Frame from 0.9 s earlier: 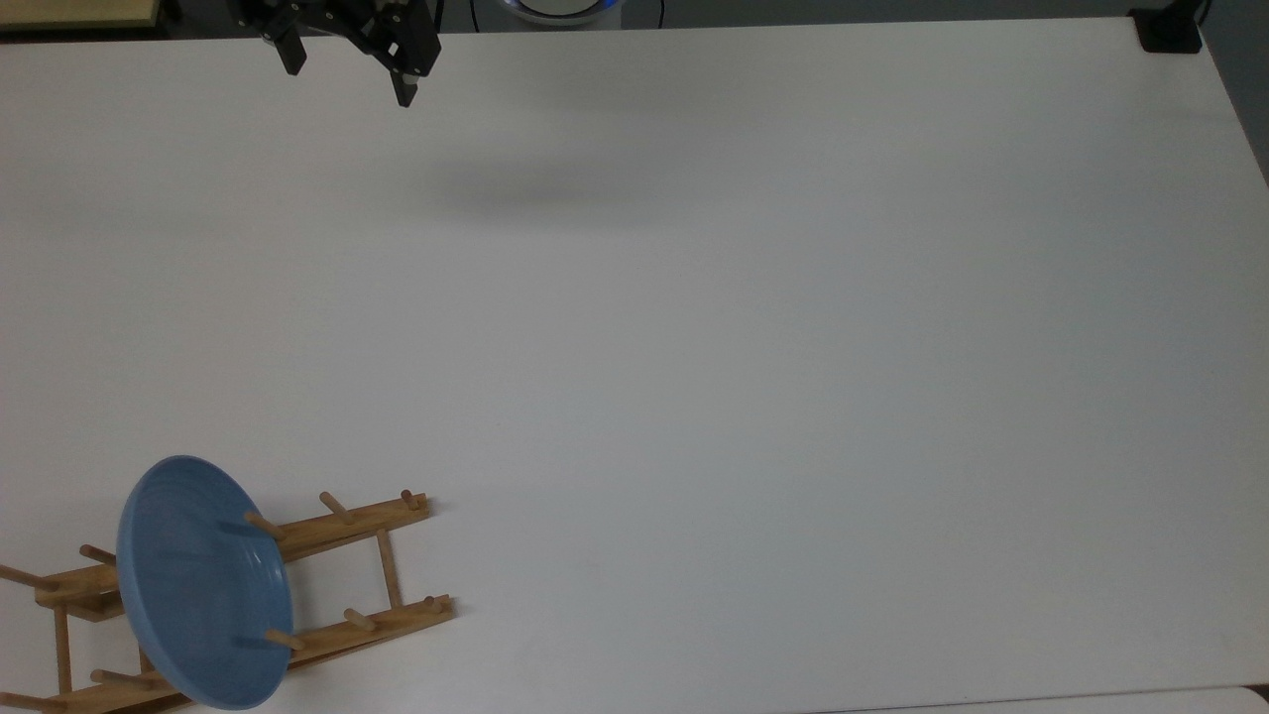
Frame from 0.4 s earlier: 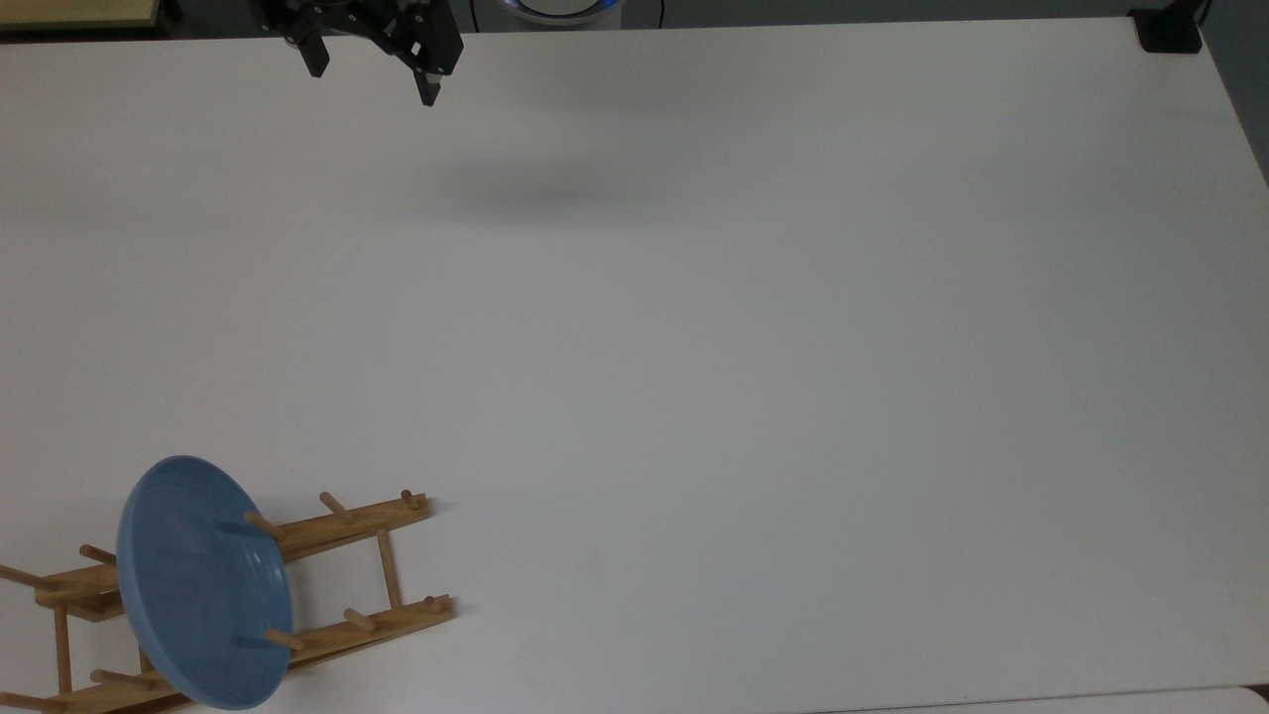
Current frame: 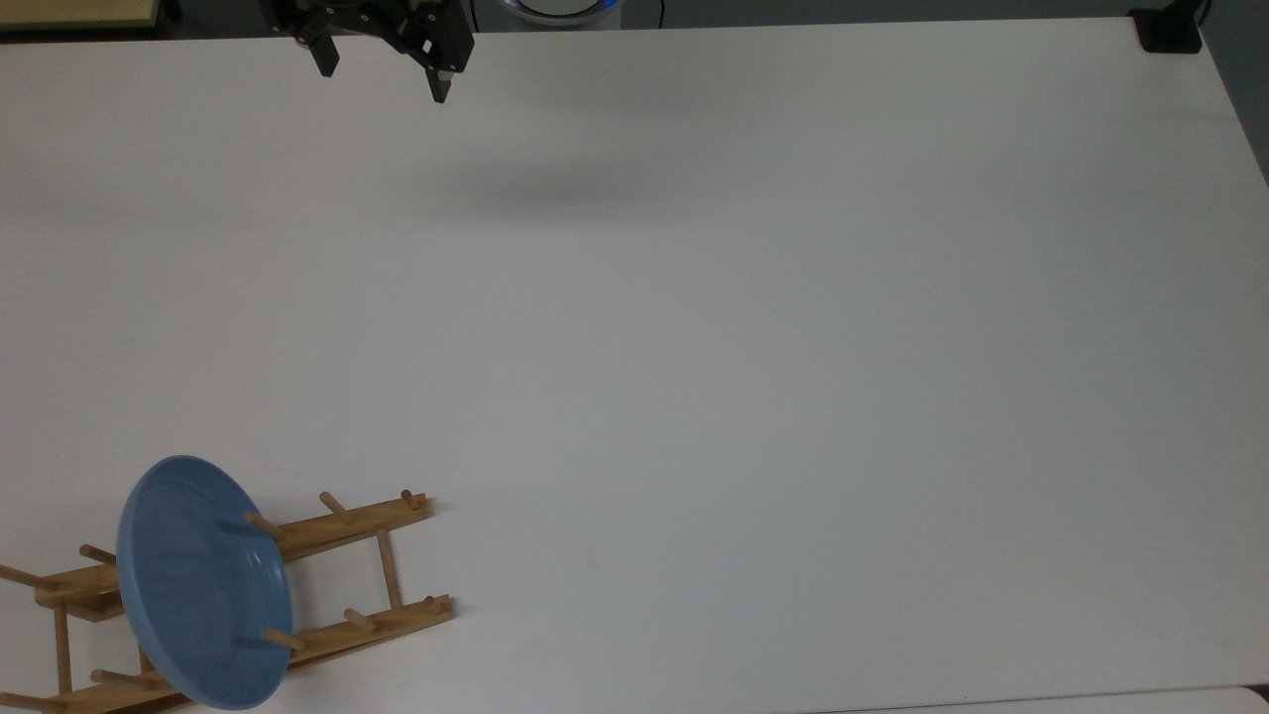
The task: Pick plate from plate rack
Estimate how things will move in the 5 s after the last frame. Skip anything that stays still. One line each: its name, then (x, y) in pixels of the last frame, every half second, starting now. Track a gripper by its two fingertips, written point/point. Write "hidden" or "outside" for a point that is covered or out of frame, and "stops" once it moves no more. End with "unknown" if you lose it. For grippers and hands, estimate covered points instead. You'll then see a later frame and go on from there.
blue plate: (204, 581) (204, 581) (204, 581) (204, 581) (203, 583) (195, 594) (175, 598) (187, 529) (416, 372) (580, 258) (582, 245)
gripper: (336, 70)/(438, 95) (292, 119)/(404, 146) (193, 288)/(303, 326) (94, 417)/(194, 461) (88, 485)/(173, 523) (109, 508)/(136, 520) (97, 505)/(106, 510) outside/(8, 400) (351, 335)/(358, 338) (503, 216)/(510, 216) (486, 274)/(492, 273)

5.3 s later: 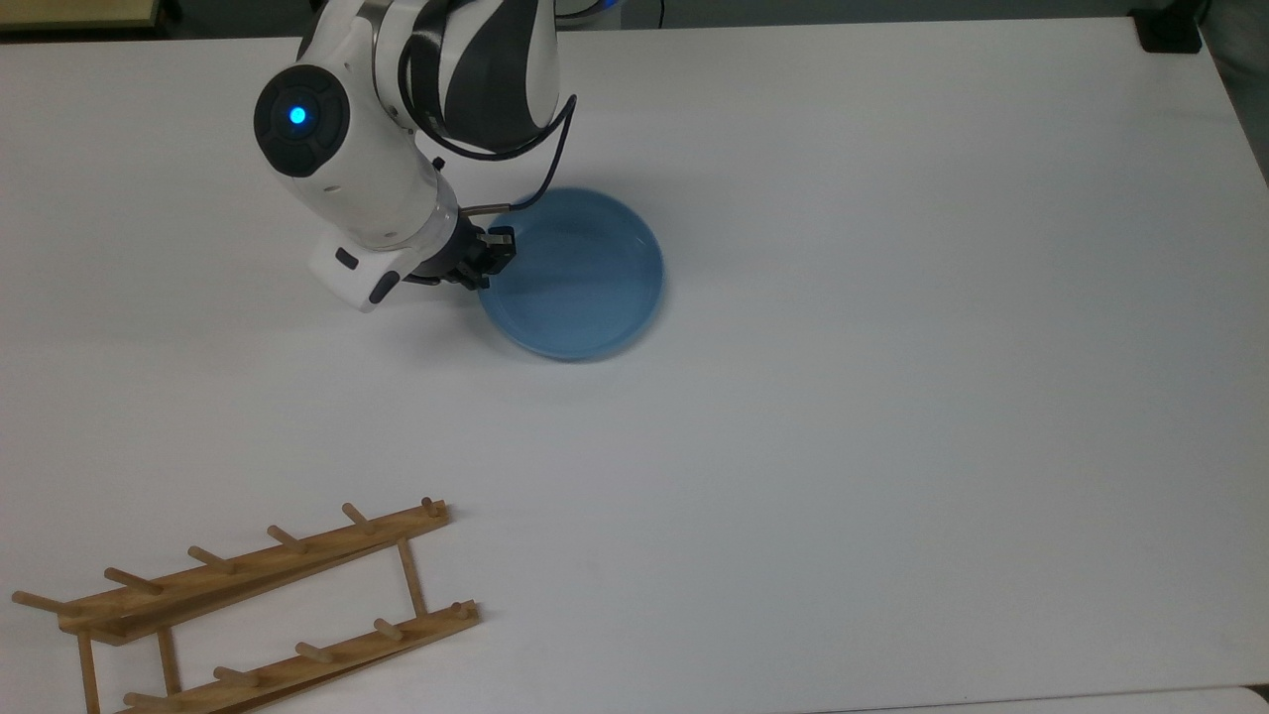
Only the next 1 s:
gripper: (478, 282)/(486, 281) (423, 278)/(493, 268) (377, 129)/(476, 138)

